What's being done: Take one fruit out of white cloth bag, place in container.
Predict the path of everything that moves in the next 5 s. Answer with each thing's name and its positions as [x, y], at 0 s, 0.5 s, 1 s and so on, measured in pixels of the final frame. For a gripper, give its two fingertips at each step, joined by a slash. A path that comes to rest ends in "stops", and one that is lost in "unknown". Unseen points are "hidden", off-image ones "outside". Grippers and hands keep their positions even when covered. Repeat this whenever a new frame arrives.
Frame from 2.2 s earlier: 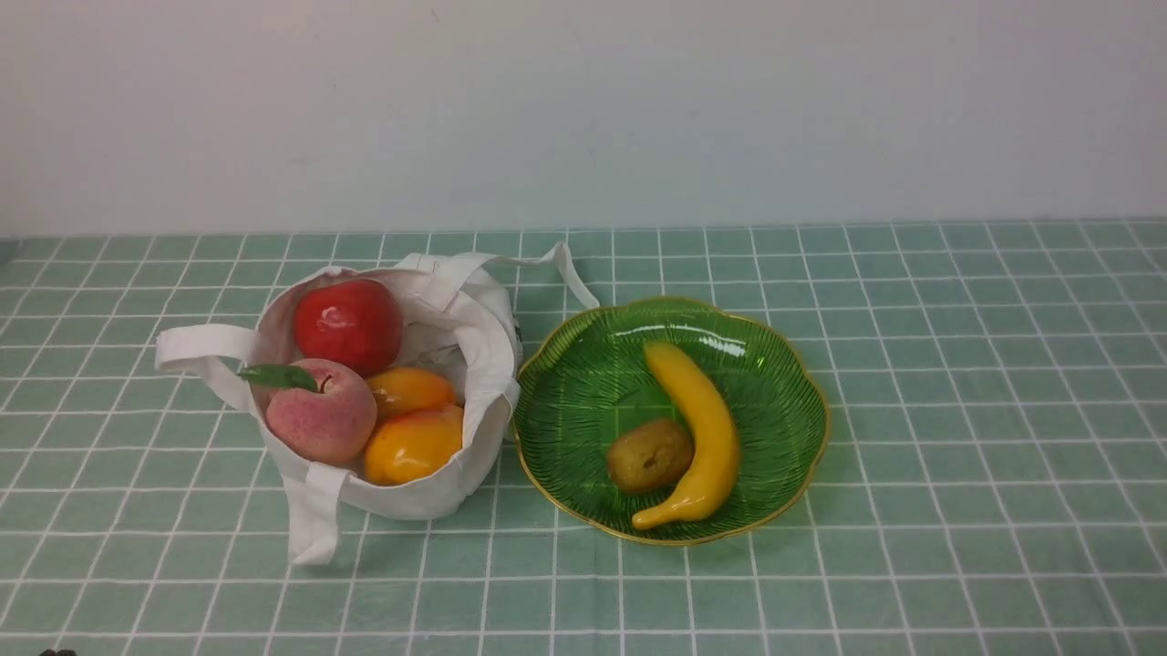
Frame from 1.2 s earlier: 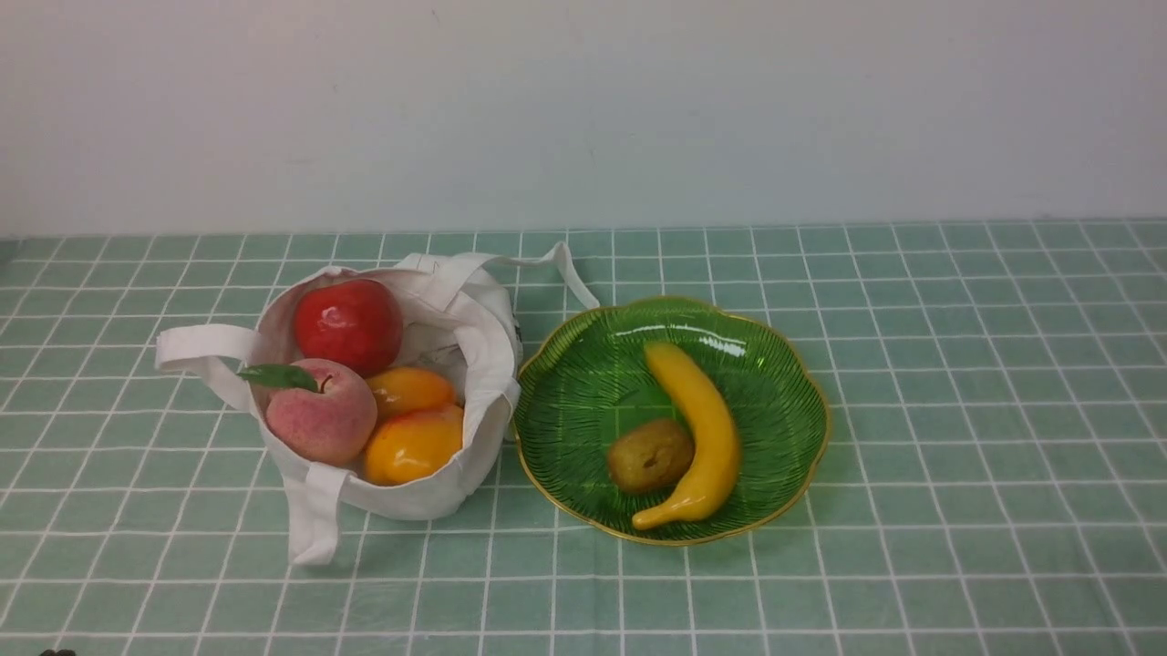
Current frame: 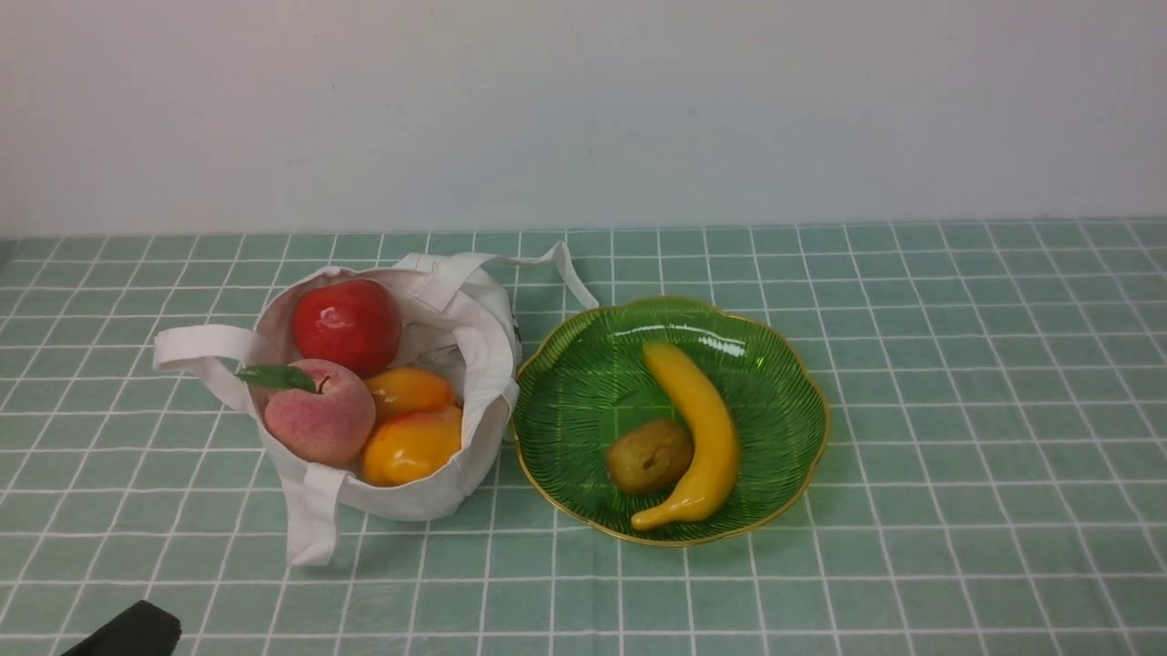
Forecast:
pink peach: [321, 410] [321, 410] [321, 410] [321, 410] [317, 416] [314, 419] [310, 424] [298, 414] [338, 335] [579, 363] [636, 364]
robot's left gripper: [155, 621]/[155, 621] [271, 564]/[271, 564] [260, 395]/[275, 394] [280, 376]/[361, 403] [303, 372]/[380, 407] [293, 373]/[377, 409] [290, 368]/[369, 404] [312, 394]/[352, 413] [326, 250]/[375, 264] [644, 302]/[690, 311] [640, 339]/[728, 361]

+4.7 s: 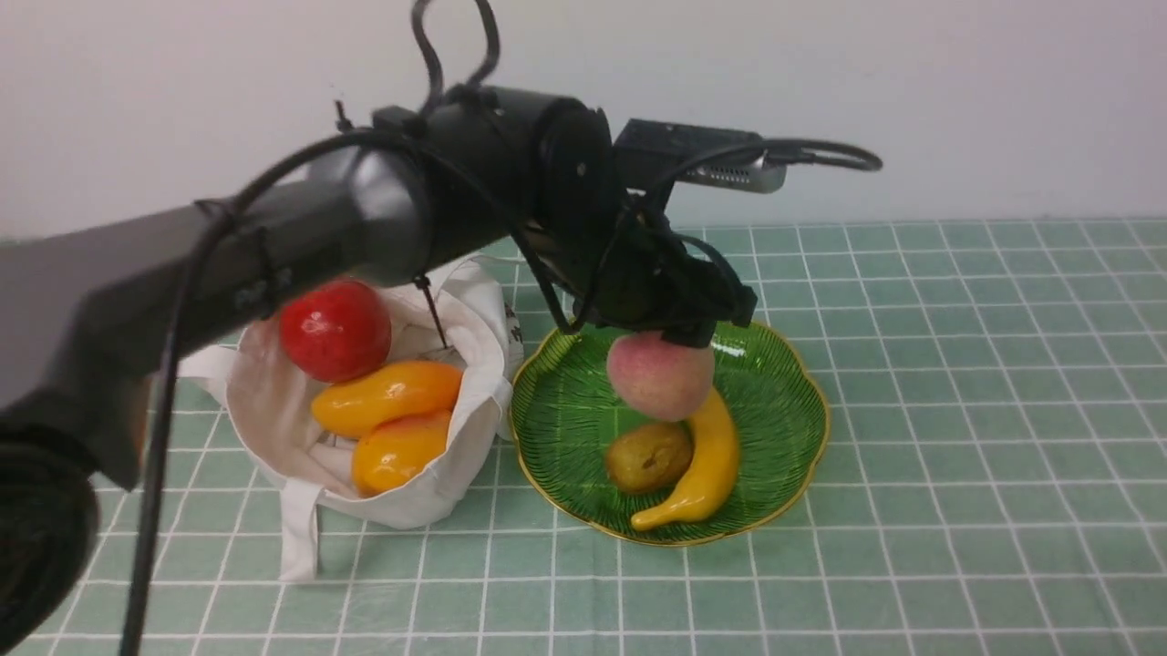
pink peach: [660, 372] [624, 360] [628, 378] [645, 392] stops
brown kiwi: [649, 456] [629, 459] [622, 463] stops
robot's left gripper: [660, 323]/[708, 334] [641, 325]/[730, 346] [518, 120]/[520, 121] [225, 294]/[225, 294] [271, 570]/[271, 570] outside [159, 647]/[159, 647] outside outside stops

